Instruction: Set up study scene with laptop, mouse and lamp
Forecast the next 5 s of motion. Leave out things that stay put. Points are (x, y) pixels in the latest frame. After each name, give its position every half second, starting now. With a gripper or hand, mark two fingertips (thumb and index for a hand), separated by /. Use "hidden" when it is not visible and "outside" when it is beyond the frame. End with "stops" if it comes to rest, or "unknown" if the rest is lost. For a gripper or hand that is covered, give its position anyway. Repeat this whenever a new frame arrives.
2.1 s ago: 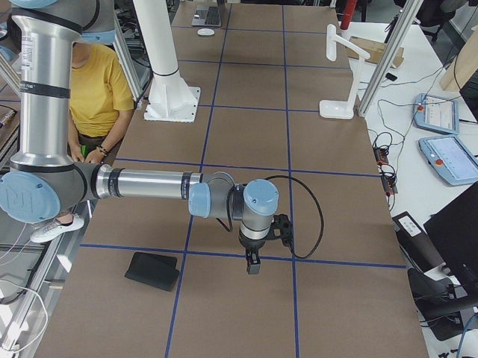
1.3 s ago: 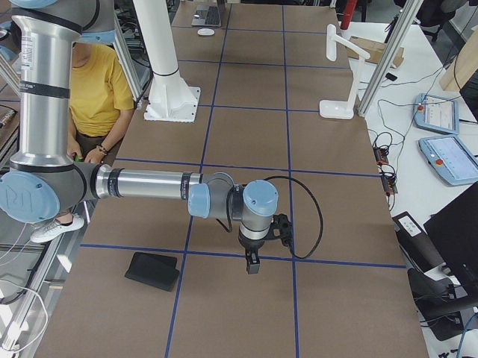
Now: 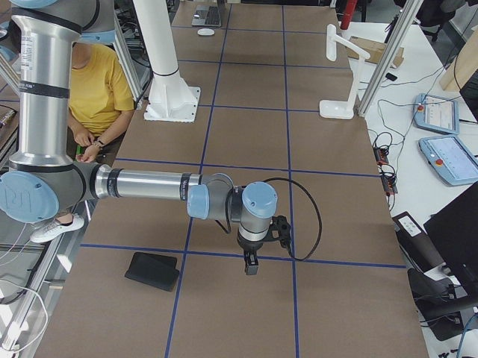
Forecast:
hand on the left: (93, 141)/(90, 145) (89, 149)/(86, 153) (87, 151)/(85, 156) (86, 152)/(85, 158) (84, 152)/(82, 158) (81, 151)/(79, 156) (84, 150)/(83, 155) (88, 148)/(86, 155) (86, 145)/(85, 152) (83, 141)/(82, 148) (82, 139)/(81, 145)
hand on the right: (81, 157)/(81, 162) (87, 156)/(89, 162) (88, 155)/(89, 161) (88, 155)/(89, 160) (87, 154)/(86, 158) (84, 152)/(82, 156) (85, 150)/(83, 155) (86, 148)/(84, 155) (84, 144)/(83, 150) (82, 139)/(82, 145) (81, 135)/(80, 141)

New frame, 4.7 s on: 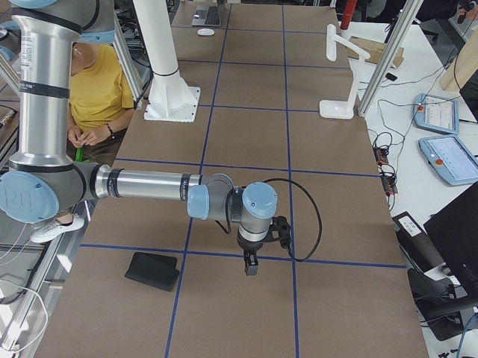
grey laptop: (210, 15) (212, 14) (215, 13) (226, 10) (241, 8) (255, 12) (268, 18) (269, 38) (270, 58) (271, 72) (274, 76)
hand on the left: (81, 139)/(80, 146) (82, 138)/(82, 144) (83, 137)/(84, 142) (83, 138)/(84, 143) (82, 138)/(81, 144) outside outside outside outside (91, 153)/(90, 158) (90, 152)/(88, 157)
hand on the right: (81, 136)/(81, 142) (81, 133)/(79, 139) (80, 131)/(78, 137) (80, 131)/(79, 137) (81, 136)/(79, 142) (86, 146)/(87, 151) (93, 155)/(95, 159) (92, 154)/(94, 159) (92, 153)/(93, 158) (92, 152)/(92, 157) (91, 151)/(89, 157)
robot's left gripper: outside outside outside outside outside outside outside outside (288, 8)/(289, 8) (283, 24)/(284, 24) (287, 37)/(288, 37)

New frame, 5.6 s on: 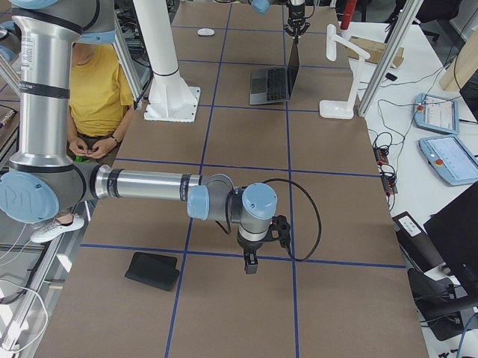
robot's left gripper: (295, 44)/(296, 44) (297, 49)/(298, 49) (299, 52)/(300, 52) (296, 53)/(303, 52) (290, 47)/(307, 45) (276, 33)/(290, 34) (265, 17)/(272, 21) (263, 0)/(264, 6) outside/(260, 1) outside outside
robot's right gripper: (245, 242)/(248, 268) (245, 242)/(248, 268) (245, 242)/(248, 268) (245, 242)/(248, 268) (245, 242)/(248, 268) (245, 241)/(249, 268) (249, 238)/(253, 264) (253, 223)/(258, 249) (252, 221)/(257, 247) (251, 229)/(254, 257) (230, 264)/(229, 295)

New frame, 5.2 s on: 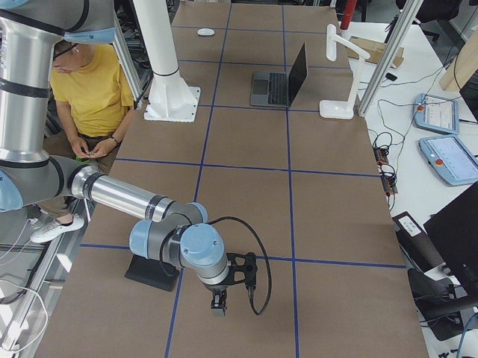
hand on the left: (88, 153)/(85, 157) (88, 152)/(84, 157) (87, 151)/(83, 156) (81, 149)/(78, 155) (76, 147)/(73, 154) (77, 139)/(74, 146) (79, 138)/(76, 144) (82, 138)/(78, 145) (85, 139)/(81, 146) (85, 141)/(81, 149) (84, 143)/(79, 151)
hand on the right: (90, 153)/(88, 157) (89, 152)/(87, 157) (88, 151)/(86, 156) (80, 148)/(79, 154) (73, 143)/(71, 151) (66, 125)/(61, 136) (69, 126)/(62, 137) (75, 134)/(68, 144) (81, 142)/(74, 152) (83, 145)/(76, 155) (82, 144)/(76, 156)
robot's right gripper: (226, 274)/(224, 306) (215, 281)/(204, 311) (223, 277)/(198, 297) (211, 279)/(183, 291) (197, 282)/(169, 288) (176, 287)/(150, 283) (169, 290)/(145, 284) (185, 283)/(164, 276) (200, 271)/(178, 267) (182, 281)/(160, 277) (175, 288)/(151, 283)

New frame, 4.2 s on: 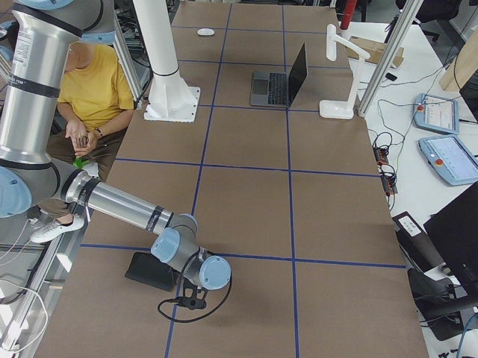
black mouse pad: (152, 271) (152, 271) (152, 271) (152, 271) (152, 271) (152, 270) (152, 269) (153, 268) (171, 257) (194, 244) (233, 225)
hand on the right: (84, 145)/(76, 154) (83, 145)/(76, 155) (82, 143)/(77, 154) (83, 140)/(79, 150) (81, 141)/(73, 152) (81, 141)/(70, 152) (80, 139)/(69, 150) (80, 137)/(69, 148) (80, 137)/(67, 148) (79, 135)/(66, 146) outside
robot's right gripper: (196, 272)/(174, 269) (177, 286)/(154, 281) (174, 288)/(150, 283) (170, 289)/(148, 285) (168, 290)/(148, 285) (170, 288)/(150, 283) (170, 286)/(152, 282) (169, 278)/(167, 278) (179, 267)/(179, 267) (206, 246)/(206, 246) (246, 219)/(246, 219)

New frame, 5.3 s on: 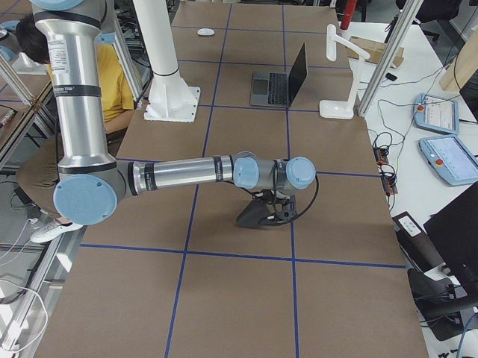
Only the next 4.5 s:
black mouse pad: (256, 213) (266, 189) (276, 164) (280, 145) (278, 132) (277, 127) (276, 124) (275, 123) (273, 122) (271, 122)
hand on the left: outside outside outside (85, 136)/(80, 143) (84, 138)/(81, 143) (86, 138)/(82, 142) (87, 137)/(84, 141) (89, 136)/(85, 141) stops
robot's right gripper: (263, 201)/(263, 201) (279, 166)/(279, 166) (282, 141)/(282, 141) (277, 124)/(277, 124) (280, 112)/(280, 112) (290, 113)/(290, 113) (288, 114)/(288, 114) (284, 108)/(284, 108) (288, 109)/(281, 110) (293, 107)/(277, 110)

